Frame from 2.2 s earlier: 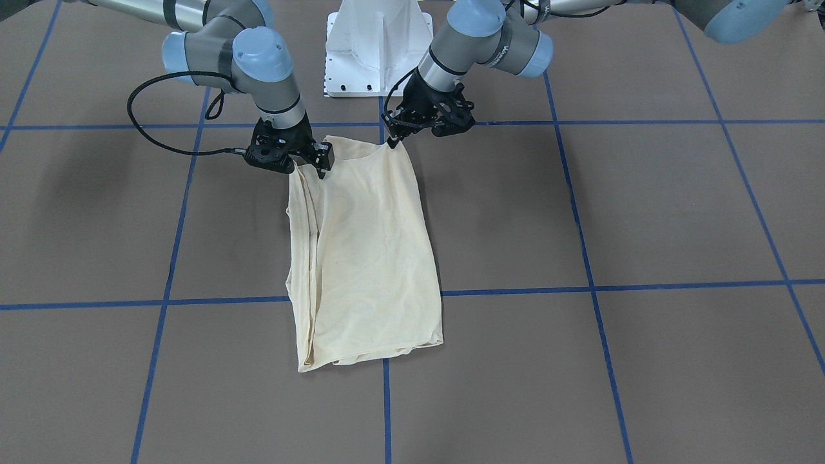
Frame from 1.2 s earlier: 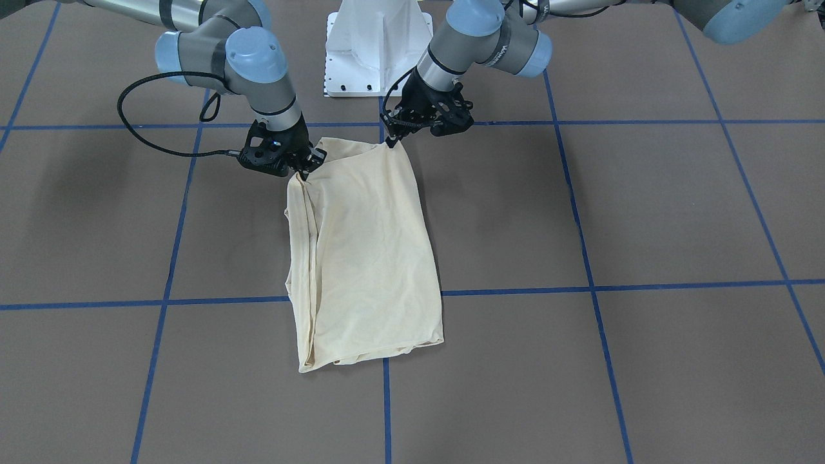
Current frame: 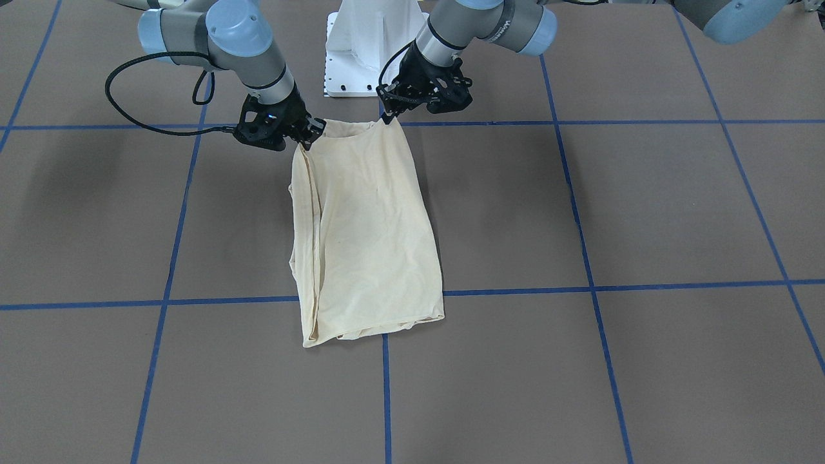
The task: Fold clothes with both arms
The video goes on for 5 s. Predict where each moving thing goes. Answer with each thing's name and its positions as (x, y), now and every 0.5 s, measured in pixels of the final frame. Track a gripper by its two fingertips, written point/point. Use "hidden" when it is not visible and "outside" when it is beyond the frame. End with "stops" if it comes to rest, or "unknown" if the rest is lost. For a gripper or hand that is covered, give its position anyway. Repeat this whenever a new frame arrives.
cream garment: (365, 236) (361, 225) (356, 214) (355, 221) (357, 244) (359, 254) stops
robot's left gripper: (385, 122)/(384, 122) (384, 107)/(383, 107) (383, 106)/(382, 106) (394, 143)/(393, 143) (393, 215)/(392, 215) (417, 266)/(416, 266) (426, 285)/(425, 285) (434, 288)/(417, 292) (480, 293)/(442, 302) (532, 277)/(493, 283) (552, 274)/(512, 280)
robot's right gripper: (307, 146)/(306, 145) (300, 121)/(299, 121) (297, 128)/(296, 128) (299, 166)/(297, 166) (309, 224)/(307, 223) (306, 274)/(304, 274) (306, 282)/(305, 282) (311, 288)/(298, 285) (345, 287)/(299, 279) (388, 230)/(340, 227) (397, 220)/(352, 216)

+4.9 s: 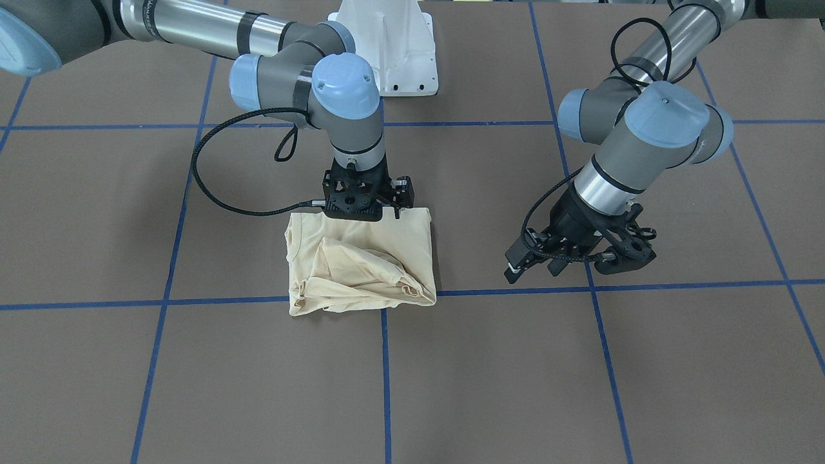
robot's left gripper: (549, 274)/(509, 280) (558, 275)/(518, 281) (556, 271)/(516, 276) (560, 261)/(520, 266) (599, 243)/(561, 246) (724, 243)/(679, 242) outside/(806, 240) outside outside outside outside
robot's right gripper: (396, 215)/(350, 212) (398, 239)/(353, 236) (382, 286)/(336, 285) (379, 326)/(330, 328) (337, 333)/(280, 334) (214, 304)/(151, 305) (90, 273)/(22, 272) outside outside outside outside

